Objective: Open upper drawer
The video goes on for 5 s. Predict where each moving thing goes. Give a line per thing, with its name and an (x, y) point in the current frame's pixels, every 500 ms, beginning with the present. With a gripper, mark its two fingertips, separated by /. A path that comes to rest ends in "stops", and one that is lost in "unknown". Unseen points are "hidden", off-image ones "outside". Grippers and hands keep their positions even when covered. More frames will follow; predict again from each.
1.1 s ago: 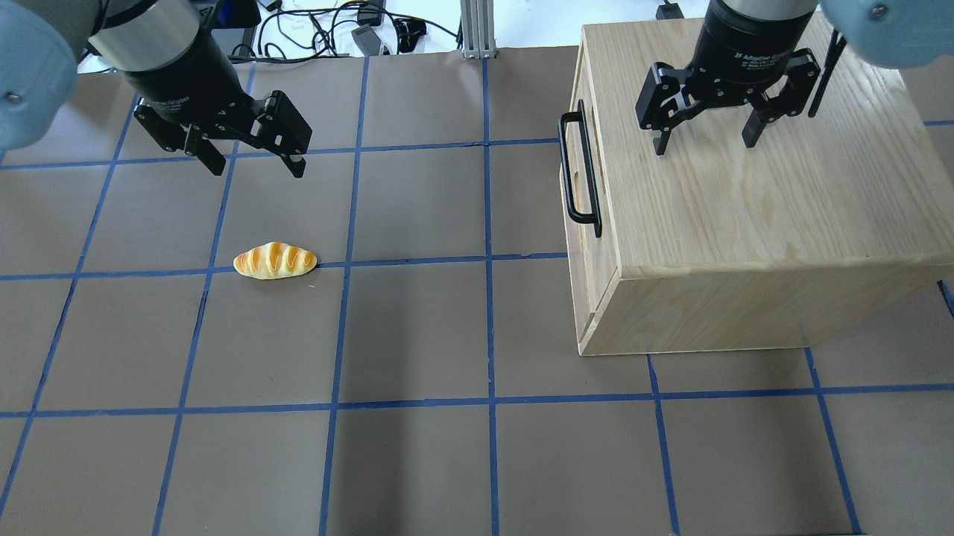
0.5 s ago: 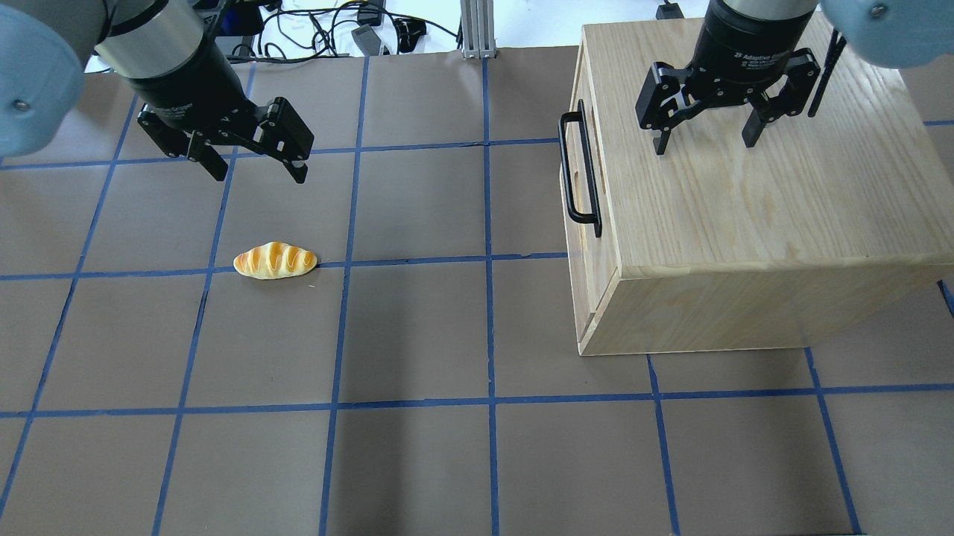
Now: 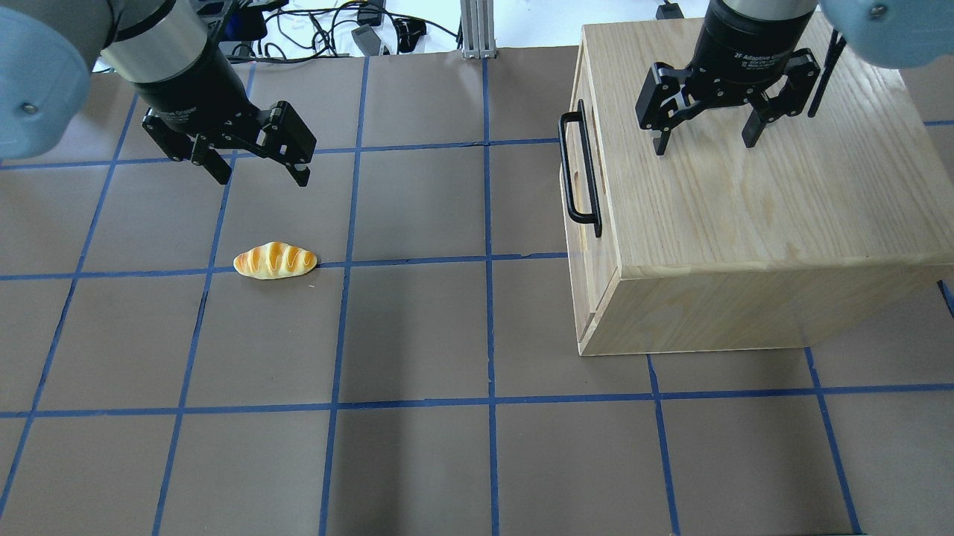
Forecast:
wooden drawer with black handle: (692, 176) (692, 176) (692, 176) (692, 176) (692, 176) (692, 176) (686, 176) (663, 177) (626, 178) (590, 180) (554, 181)
robot's left gripper: (231, 179)/(303, 181) (248, 179)/(319, 173) (356, 171)/(421, 151) (466, 175)/(525, 140) (513, 190)/(573, 158) (519, 199)/(580, 174) (507, 198)/(568, 179) (485, 188)/(547, 173) (447, 179)/(508, 165) (406, 171)/(465, 157) (371, 173)/(429, 159)

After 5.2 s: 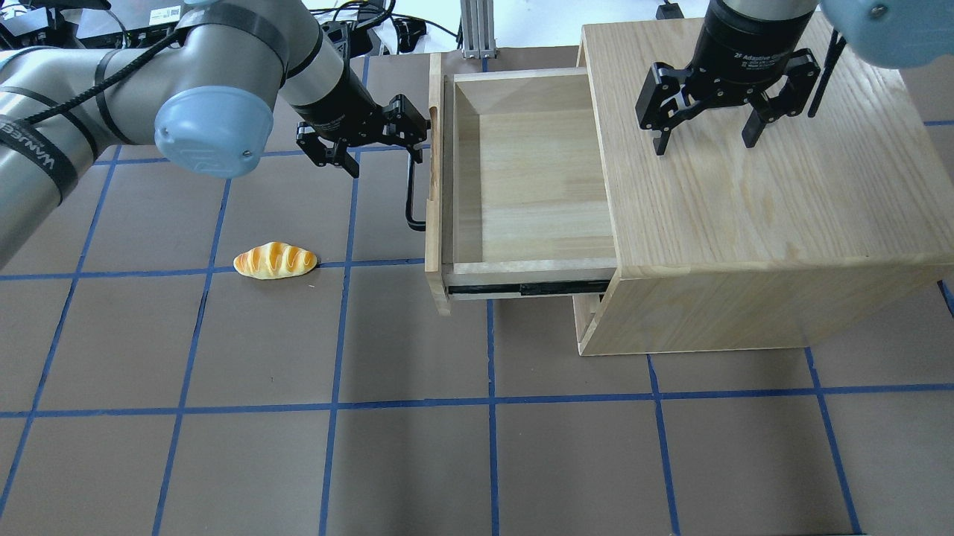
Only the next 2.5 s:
wooden drawer with black handle: (537, 182) (527, 182) (516, 183) (507, 183) stops
robot's left gripper: (360, 172)/(418, 158) (334, 175)/(393, 161) (257, 180)/(326, 171) (183, 178)/(261, 172) (184, 172)/(261, 166) (194, 162)/(270, 155)

